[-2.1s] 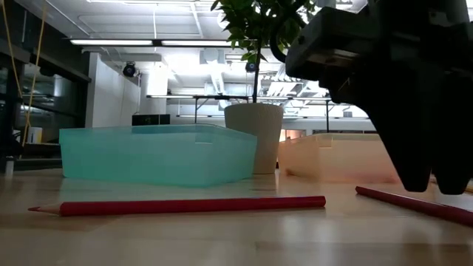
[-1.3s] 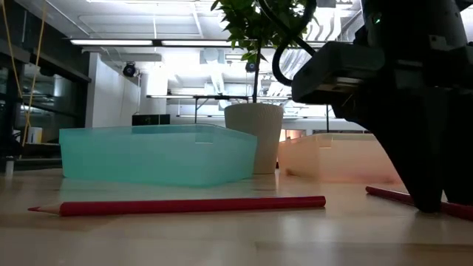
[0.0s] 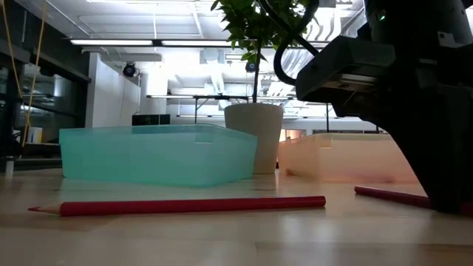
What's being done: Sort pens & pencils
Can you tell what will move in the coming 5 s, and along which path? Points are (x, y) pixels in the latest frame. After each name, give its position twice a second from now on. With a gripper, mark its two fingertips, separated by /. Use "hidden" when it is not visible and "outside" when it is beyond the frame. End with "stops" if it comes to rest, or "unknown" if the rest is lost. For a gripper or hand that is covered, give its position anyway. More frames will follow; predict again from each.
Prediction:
red pencil: (435, 204) (402, 162) (366, 100) (311, 48) hidden hidden hidden hidden hidden hidden hidden
robot's right gripper: (446, 210)/(450, 210) (378, 159)/(381, 160) (322, 104)/(325, 105) (275, 52)/(278, 54) (237, 1)/(240, 4) outside outside outside outside outside outside

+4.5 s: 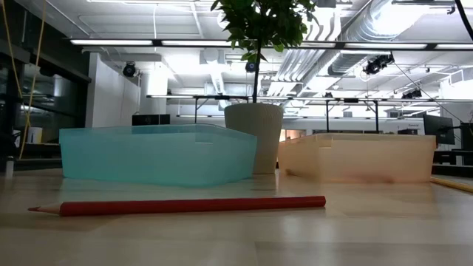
red pencil: hidden hidden hidden hidden hidden hidden hidden (173, 44) (163, 83) (162, 87) (161, 91)
robot's left gripper: outside outside outside outside outside outside outside (186, 35)/(185, 33) (176, 80)/(175, 79) (184, 80)/(183, 79) (177, 87)/(176, 86)

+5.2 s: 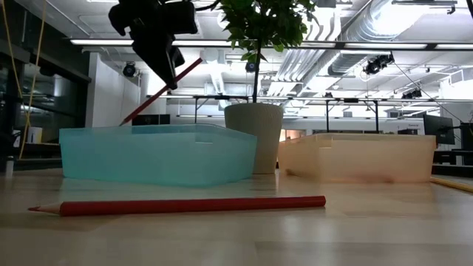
robot's left gripper: (177, 87)/(176, 86) (172, 89)/(168, 85) (172, 86)/(162, 77) outside outside outside outside outside outside outside outside
robot's right gripper: outside outside outside outside outside outside outside (243, 13)/(256, 51) (263, 100)/(266, 118) (276, 147)/(273, 154) (300, 177)/(291, 180)

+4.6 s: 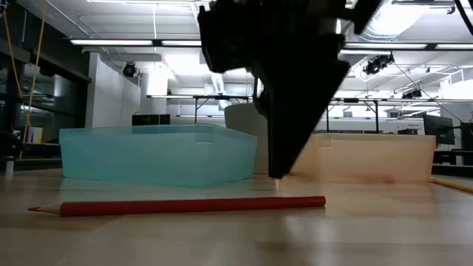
red pencil: (177, 205) (177, 205) (170, 206) (159, 207) (188, 196) (160, 160) (135, 102) hidden hidden hidden hidden
robot's right gripper: (281, 167)/(277, 172) (302, 183)/(293, 184) (293, 198)/(288, 196) (285, 196)/(282, 193) (284, 195)/(282, 193) (260, 182)/(260, 182) (177, 87)/(178, 87) (199, 109)/(199, 109) (197, 108)/(205, 111) outside outside

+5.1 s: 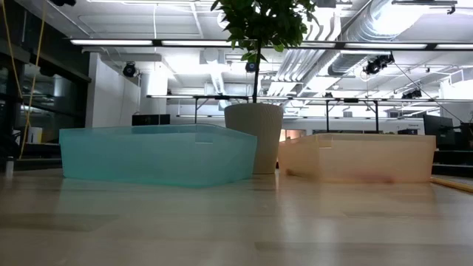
robot's left gripper: (78, 3)/outside (64, 61)/(48, 55) (114, 80)/(106, 76) (121, 115)/(111, 113) (126, 135)/(116, 135) (128, 150)/(119, 150) (131, 156)/(123, 156) (133, 155)/(124, 155) (131, 163)/(122, 162) (131, 163)/(126, 163) (129, 163)/(126, 163)

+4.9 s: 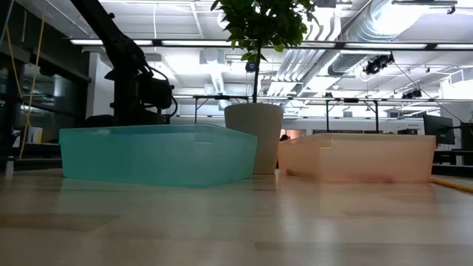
robot's left gripper: (129, 163)/(126, 163) (129, 167)/(125, 166) (129, 164)/(128, 164) (135, 138)/(134, 138) (147, 106)/(146, 106) (155, 100)/(153, 99) (172, 108)/(167, 108) (183, 118)/(181, 117) (194, 129)/(193, 129) (195, 143)/(193, 142) (196, 149)/(195, 149)

